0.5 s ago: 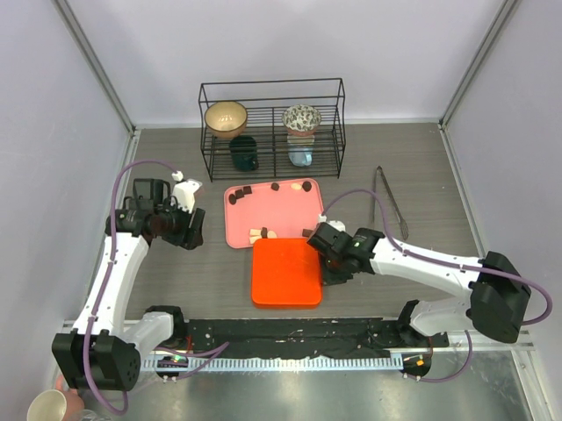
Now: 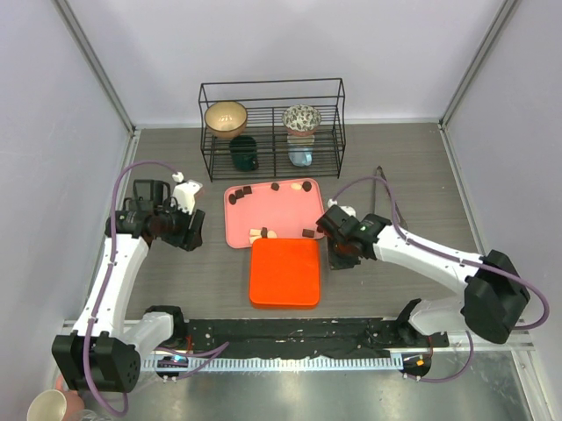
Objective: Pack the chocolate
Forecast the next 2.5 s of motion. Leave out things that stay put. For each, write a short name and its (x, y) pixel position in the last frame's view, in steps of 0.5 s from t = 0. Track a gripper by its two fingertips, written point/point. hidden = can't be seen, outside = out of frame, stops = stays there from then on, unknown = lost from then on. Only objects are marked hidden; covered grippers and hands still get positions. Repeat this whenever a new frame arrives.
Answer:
robot's left gripper: (185, 234)/(201, 242) (184, 234)/(201, 242) (184, 234)/(201, 242) (184, 234)/(200, 242) (175, 230)/(203, 243) (166, 225)/(196, 236)
robot's right gripper: (332, 268)/(335, 268) (321, 254)/(323, 254) (319, 253)/(321, 253) (326, 245)/(330, 245) (325, 231)/(357, 228) (328, 227)/(360, 223)

